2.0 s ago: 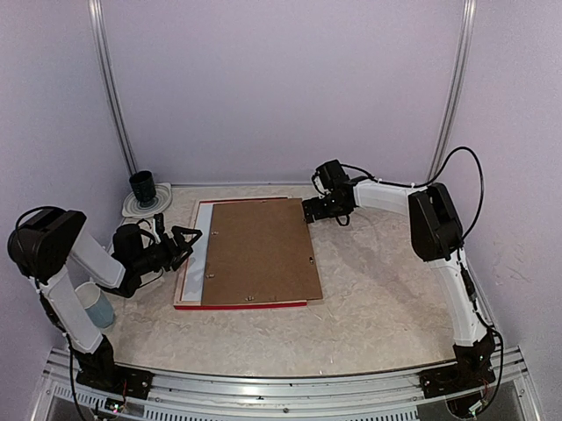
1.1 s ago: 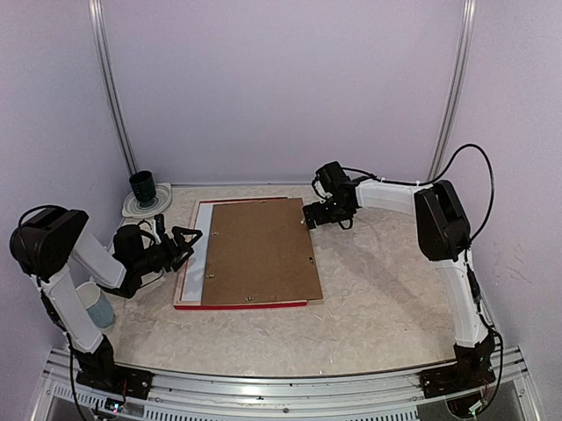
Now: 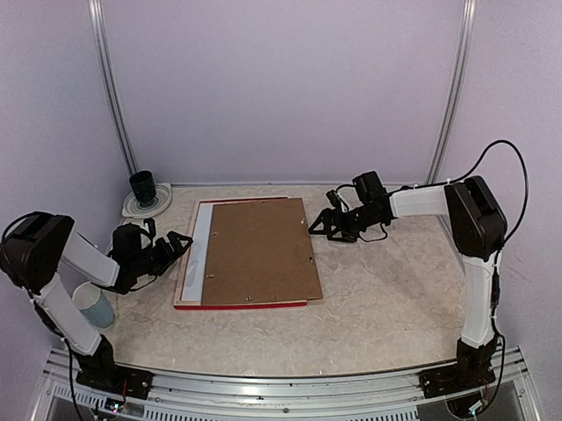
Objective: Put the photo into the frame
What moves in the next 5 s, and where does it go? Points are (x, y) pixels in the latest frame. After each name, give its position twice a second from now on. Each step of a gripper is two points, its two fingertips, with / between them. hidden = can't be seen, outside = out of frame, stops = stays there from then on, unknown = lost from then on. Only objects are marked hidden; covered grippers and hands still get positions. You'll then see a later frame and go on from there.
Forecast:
brown backing board: (259, 245) (259, 245) (259, 245) (260, 245) (261, 245) (260, 243) (258, 239) (258, 238) (254, 237) stops
robot's left gripper: (174, 256)/(191, 240) (181, 257)/(194, 244) (183, 257)/(194, 245) stops
robot's right gripper: (310, 232)/(328, 238) (306, 238)/(316, 245) (305, 243)/(309, 247) (307, 246)/(307, 247) (308, 246)/(308, 246) (307, 243)/(307, 244) (305, 236)/(305, 237) (306, 239)/(306, 239) (299, 237)/(299, 237) stops

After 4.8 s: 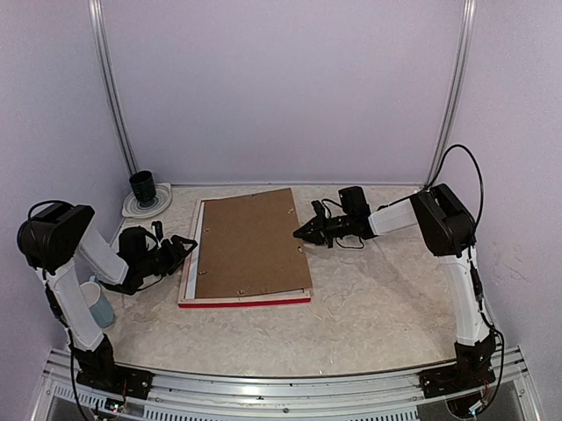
brown backing board: (250, 236) (250, 237) (257, 240) (263, 244) (269, 246) stops
red wooden picture frame: (245, 244) (245, 245) (251, 248) (257, 252) (263, 255) (264, 253) (266, 251) stops
white photo sheet: (244, 244) (244, 245) (250, 248) (257, 252) (262, 255) (264, 253) hidden hidden hidden hidden hidden
robot's left gripper: (186, 256)/(196, 243) (186, 256)/(196, 243) (196, 259)/(208, 246) (201, 266)/(212, 253) (201, 269)/(212, 256) (204, 270)/(214, 257) (205, 270)/(216, 257) (208, 270)/(218, 257) (204, 270)/(215, 255) (188, 261)/(206, 245) (192, 264)/(212, 251)
robot's right gripper: (295, 236)/(295, 236) (296, 237)/(296, 237) (308, 243)/(308, 243) (315, 247)/(315, 247) (318, 243)/(318, 243) (318, 243)/(318, 243) (312, 243)/(312, 243) (313, 244)/(318, 249) (318, 229)/(332, 237) (334, 220)/(361, 220) (326, 229)/(353, 225)

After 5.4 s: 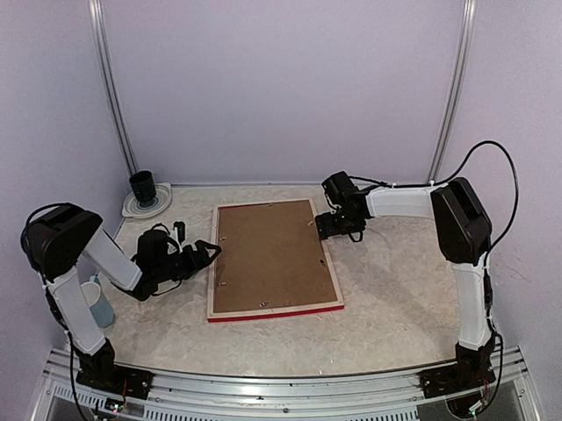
brown backing board: (268, 247) (268, 247) (270, 248) (272, 248) (276, 247) (278, 247) (283, 246) (291, 245) stops
red wooden picture frame: (268, 249) (268, 249) (270, 249) (272, 249) (276, 248) (278, 248) (283, 247) (291, 247) stops
robot's left gripper: (204, 261)/(220, 250) (208, 260)/(223, 249) (210, 260)/(224, 249) (213, 259)/(227, 251) (218, 259)/(232, 253) (219, 258)/(228, 255) (226, 255)/(232, 253) (234, 250)/(244, 248) (231, 246)/(249, 244) (228, 264)/(247, 264) (226, 268)/(245, 269)
robot's right gripper: (321, 232)/(347, 227) (319, 234)/(344, 229) (316, 238)/(341, 234) (316, 245)/(339, 241) (325, 255)/(343, 252) (320, 236)/(338, 235) (333, 239)/(350, 239) (342, 238)/(359, 240) (342, 237)/(360, 239) (342, 238)/(360, 239) (346, 245)/(360, 246)

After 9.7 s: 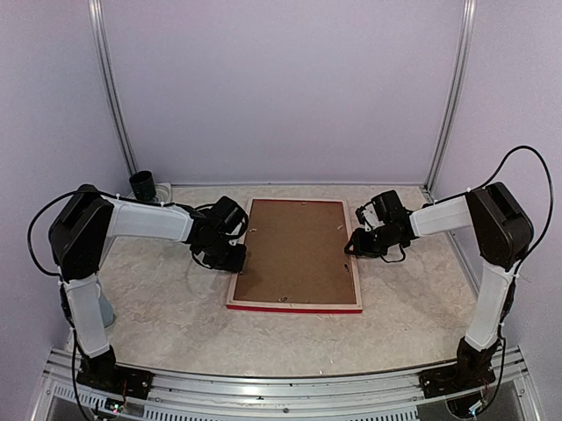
robot's left gripper: (234, 268)/(241, 269) (234, 268)/(243, 270) (232, 264)/(248, 267) (224, 251)/(248, 252) (221, 257)/(245, 257) (225, 260)/(248, 260) stops
robot's right gripper: (345, 251)/(353, 252) (345, 251)/(353, 252) (344, 251)/(354, 252) (336, 253)/(353, 252) (340, 264)/(357, 261) (343, 253)/(361, 250) (344, 263)/(362, 260) (342, 265)/(359, 261) (344, 265)/(358, 262) stops

